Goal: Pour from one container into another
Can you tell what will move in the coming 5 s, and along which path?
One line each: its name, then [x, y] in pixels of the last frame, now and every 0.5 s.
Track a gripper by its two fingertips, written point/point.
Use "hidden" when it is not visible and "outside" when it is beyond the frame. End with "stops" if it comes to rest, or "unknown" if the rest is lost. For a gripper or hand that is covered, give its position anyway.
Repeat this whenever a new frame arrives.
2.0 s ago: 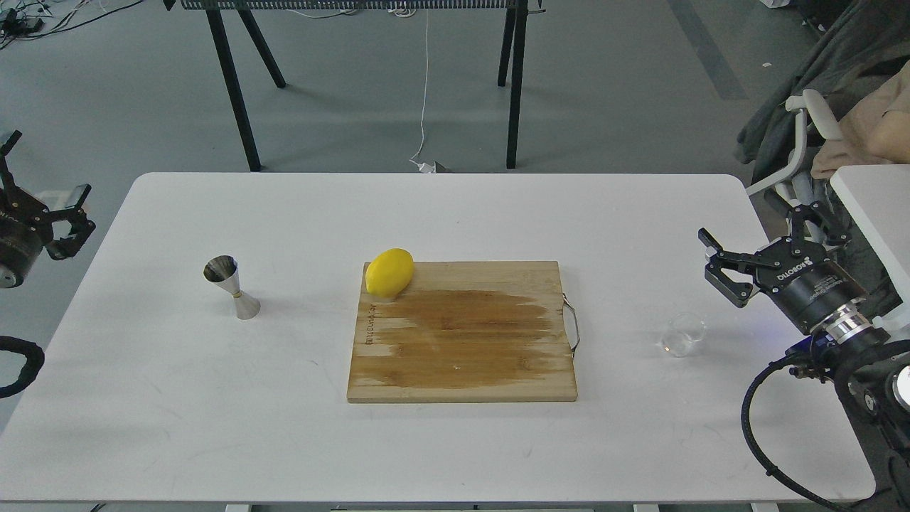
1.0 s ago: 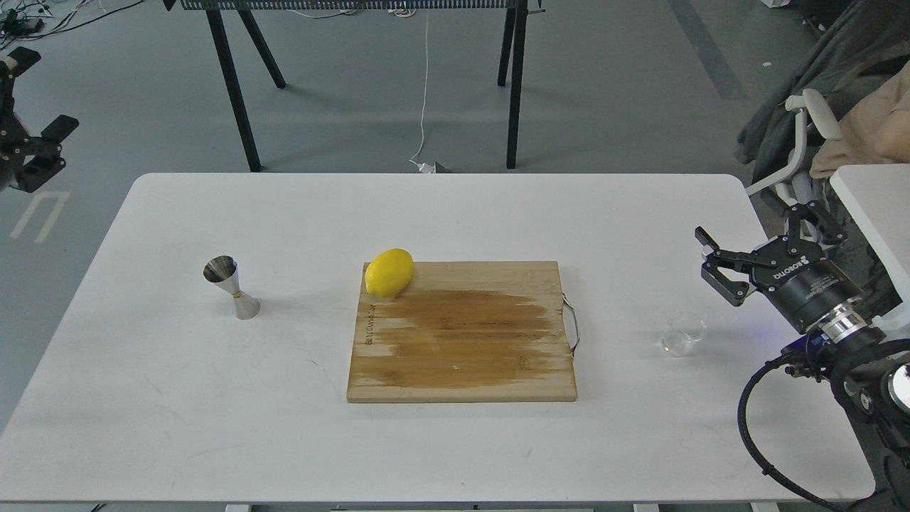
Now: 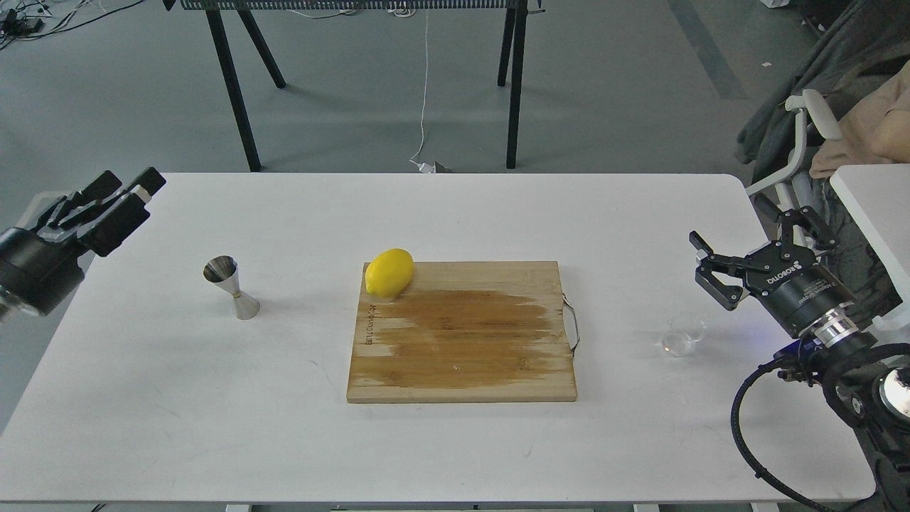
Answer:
steel jigger: [232, 287] [232, 287] [232, 287] [232, 287] [232, 287] [232, 287] [232, 287] [234, 287] [232, 285] [241, 225] [341, 162]
robot's left gripper: [157, 174]/[115, 174] [200, 283]/[157, 278] [228, 312]/[186, 308] [228, 305]/[184, 305] [249, 301]/[205, 302] [263, 292]/[219, 294] [270, 279]/[230, 282] [262, 285]/[243, 286] [249, 285]/[246, 285] [258, 226]/[255, 226] [359, 156]/[356, 155]

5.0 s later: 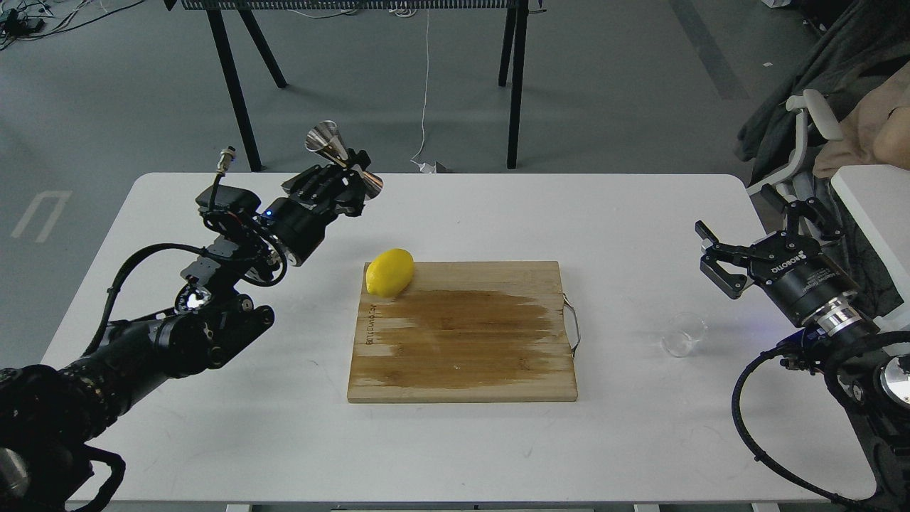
steel jigger: [344, 161] [432, 234] [484, 293] [472, 304] [469, 314] stops
robot's left gripper: [364, 156]/[361, 156] [512, 235]/[509, 232] [499, 297]/[497, 294] [490, 310]/[484, 304] [495, 320]/[475, 302] [497, 334]/[465, 303] [468, 340]/[436, 311] [428, 326]/[395, 301] [249, 196]/[243, 232] [49, 126]/[102, 171] [88, 162]/[137, 203]
robot's right gripper: [766, 186]/[704, 218] [767, 182]/[705, 215] [768, 181]/[706, 214] [769, 178]/[707, 211] [769, 180]/[707, 213] [768, 181]/[706, 213] [768, 185]/[706, 218] [768, 182]/[706, 215] [742, 185]/[682, 215] [782, 190]/[718, 208] [805, 332]/[745, 339]

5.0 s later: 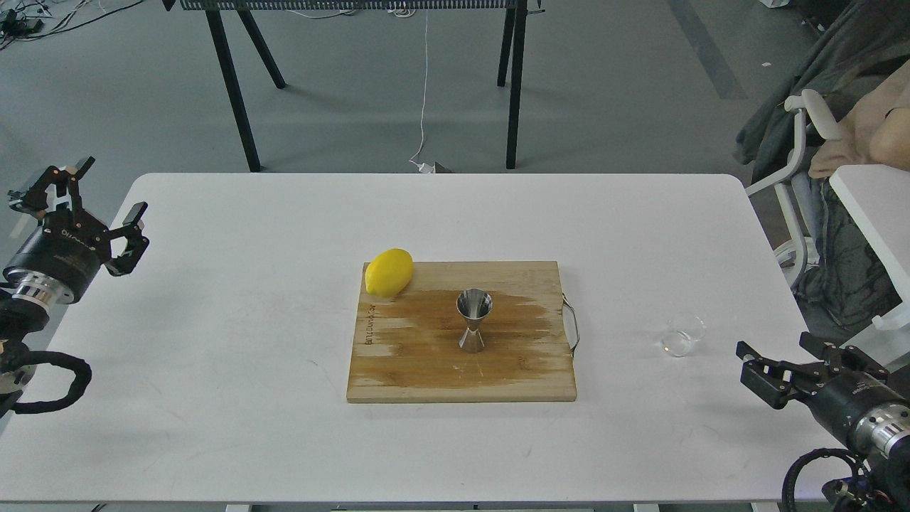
small clear glass cup: [682, 336] [682, 336] [682, 336] [682, 336] [682, 336] [680, 307] [660, 241] [551, 204] [492, 242] [483, 266] [479, 269]
robot's right gripper: [804, 334]/[745, 341] [760, 347]/[705, 358] [730, 339]/[678, 353] [720, 327]/[669, 340] [695, 323]/[664, 332] [689, 323]/[668, 329] [668, 228]/[648, 239] [548, 182]/[533, 203] [486, 220]/[479, 244] [478, 242]/[476, 265] [471, 248]/[472, 269]

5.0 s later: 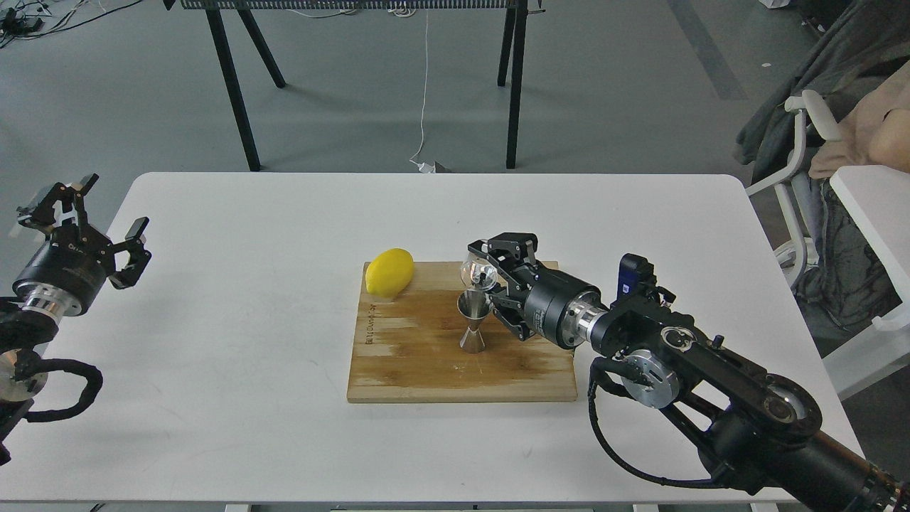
robot's right gripper: [471, 248]/[472, 270] [467, 247]/[471, 268] [470, 251]/[476, 270] [469, 247]/[476, 265] [461, 252]/[470, 269] [460, 253]/[470, 268] [460, 256]/[472, 270] [459, 257]/[471, 270] [457, 251]/[470, 262] [458, 252]/[472, 262] [451, 254]/[467, 262]

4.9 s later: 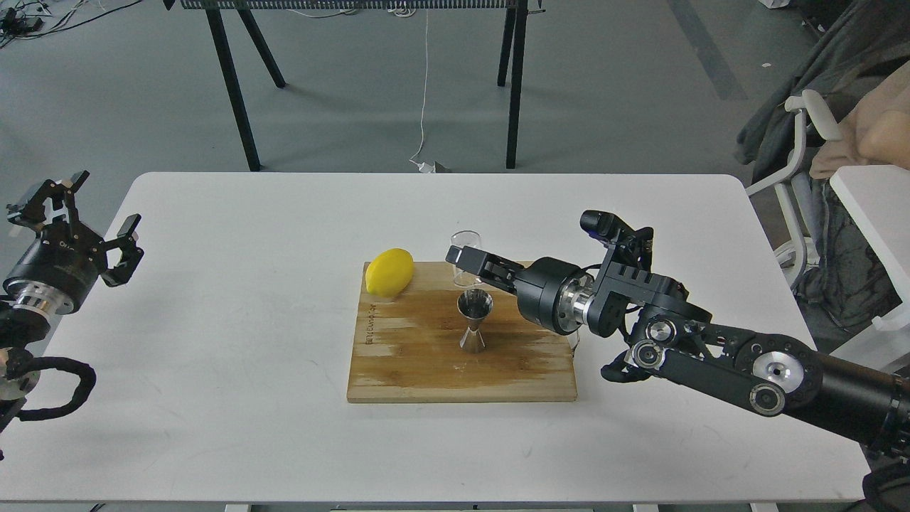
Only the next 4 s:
small clear glass cup: [466, 257] [473, 255] [552, 205] [711, 261] [711, 324] [698, 328] stops
robot's right gripper: [451, 256]/[467, 263] [457, 251]/[472, 260] [509, 181]/[500, 205] [717, 245]/[695, 251] [718, 312]/[697, 316] [711, 319]/[684, 323] [715, 326]/[681, 331] [725, 325]/[673, 334] [738, 270]/[681, 290]

